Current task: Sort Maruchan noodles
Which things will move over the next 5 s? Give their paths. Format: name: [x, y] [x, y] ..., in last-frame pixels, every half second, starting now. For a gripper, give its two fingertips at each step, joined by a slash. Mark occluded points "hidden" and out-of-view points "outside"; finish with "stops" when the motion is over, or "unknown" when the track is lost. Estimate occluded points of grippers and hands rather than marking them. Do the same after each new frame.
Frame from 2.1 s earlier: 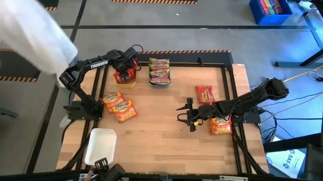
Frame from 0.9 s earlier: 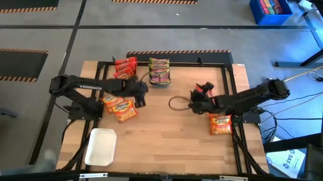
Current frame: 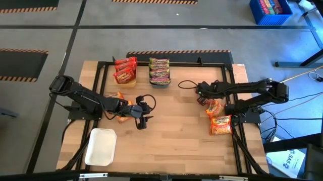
red noodle packet: [205, 95] [191, 104] [183, 111] [184, 114] [184, 113] [176, 113] [173, 116] [173, 116] [172, 114] stops
robot's left gripper: [152, 110]/[153, 116] [156, 113]/[157, 120] [163, 119]/[164, 126] [172, 115]/[173, 122] [172, 111]/[173, 117] [168, 103]/[171, 109] [164, 102]/[167, 108] [165, 118]/[166, 125] [163, 111]/[165, 117] [159, 113]/[161, 119] [161, 116]/[162, 123]
robot's right gripper: [206, 93]/[206, 93] [193, 100]/[193, 100] [184, 112]/[184, 112] [182, 109]/[182, 109] [194, 105]/[194, 105] [186, 115]/[186, 115] [178, 123]/[178, 123] [183, 105]/[183, 105] [184, 114]/[184, 114] [185, 120]/[185, 120] [178, 107]/[178, 104]

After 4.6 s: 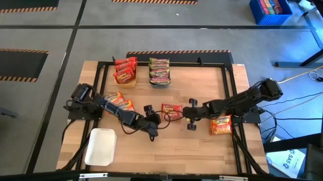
robot's left gripper: [159, 115]/[161, 121] [162, 117]/[163, 124] [165, 119]/[166, 125] [165, 118]/[166, 124] [166, 116]/[167, 123] [167, 115]/[168, 121] [164, 118]/[165, 125] [160, 114]/[162, 121] [166, 115]/[168, 122] [167, 112]/[169, 119] [169, 116]/[169, 123]
robot's right gripper: [183, 116]/[183, 116] [176, 106]/[177, 101] [172, 108]/[173, 102] [173, 113]/[173, 108] [171, 117]/[172, 112] [169, 119]/[169, 115] [170, 119]/[170, 116] [172, 119]/[172, 115] [170, 121]/[170, 117] stops

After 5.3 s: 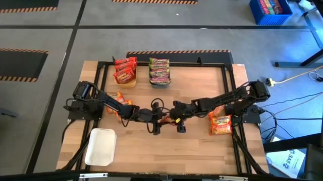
robot's left gripper: [169, 116]/[169, 123] [168, 117]/[168, 122] [166, 120]/[166, 125] [168, 120]/[168, 125] [169, 116]/[170, 122] [170, 114]/[171, 120] [169, 115]/[170, 121] [162, 110]/[162, 120] [162, 108]/[163, 117] [167, 111]/[167, 120] [166, 113]/[167, 119]
robot's right gripper: [169, 123]/[168, 119] [170, 124]/[170, 117] [183, 123]/[183, 115] [185, 123]/[185, 115] [183, 123]/[181, 114] [175, 125]/[174, 116] [173, 122]/[172, 118] [172, 121]/[171, 117] [166, 121]/[166, 118] stops

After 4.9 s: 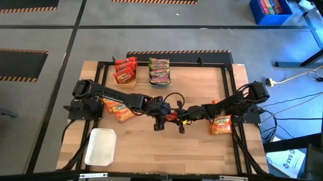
red noodle packet: [169, 117] [165, 114] [145, 97] [130, 81] [126, 77] [125, 78] stops
robot's left gripper: [166, 112]/[167, 119] [164, 112]/[165, 116] [141, 99]/[142, 104] [124, 77]/[126, 81] [125, 73]/[127, 77] [125, 78]/[126, 81] [121, 75]/[124, 80] [122, 72]/[125, 77] [120, 73]/[124, 78] [136, 74]/[139, 80] [148, 99]/[150, 105]
robot's right gripper: [166, 121]/[166, 117] [168, 124]/[168, 114] [174, 123]/[173, 114] [174, 123]/[173, 113] [175, 123]/[174, 113] [175, 123]/[174, 113] [175, 123]/[174, 113] [175, 123]/[174, 113] [175, 124]/[174, 114] [175, 124]/[174, 115] [195, 122]/[198, 113]

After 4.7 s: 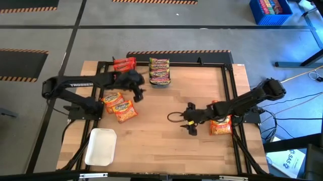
orange noodle packet: [215, 110] hidden hidden [197, 115] [184, 115] [183, 115] [183, 115] [178, 115] [174, 116] stops
robot's left gripper: [144, 84]/[146, 90] [150, 105]/[151, 111] [155, 117]/[155, 123] [157, 118]/[157, 124] [160, 118]/[160, 124] [163, 115]/[164, 121] [167, 118]/[168, 124] [167, 117]/[167, 123] [166, 107]/[168, 113] [168, 111]/[171, 116] [170, 113]/[172, 118]
robot's right gripper: [180, 125]/[180, 116] [206, 116]/[211, 108] [207, 114]/[213, 107] [190, 120]/[194, 113] [177, 122]/[179, 114] [184, 117]/[187, 109] [191, 118]/[194, 111] [183, 123]/[185, 115] [182, 122]/[185, 114] [180, 122]/[182, 115] [179, 123]/[180, 115]

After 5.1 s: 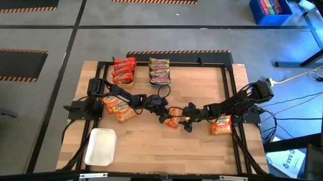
orange noodle packet: [173, 118] [172, 118] [170, 119] [169, 119] [156, 124] [141, 129] [126, 134] [114, 138] hidden [111, 137] [118, 133]
white tray: [101, 147] [101, 147] [101, 147] [101, 147] [101, 147] [101, 147] [101, 147] [101, 147] [102, 147] [106, 145] [114, 140]
robot's left gripper: [170, 113]/[172, 117] [172, 114]/[172, 116] [172, 114]/[173, 114] [170, 118]/[170, 118] [158, 122]/[158, 122] [139, 123]/[139, 123] [125, 129]/[125, 129] [111, 136]/[111, 136] [104, 139]/[104, 139] [112, 135]/[112, 135] [118, 130]/[118, 130]
robot's right gripper: [178, 122]/[180, 114] [178, 123]/[180, 115] [182, 123]/[184, 115] [186, 122]/[188, 114] [185, 122]/[187, 114] [185, 121]/[187, 113] [185, 120]/[187, 112] [185, 120]/[187, 112] [185, 119]/[187, 111] [185, 118]/[187, 110] [183, 120]/[185, 112]

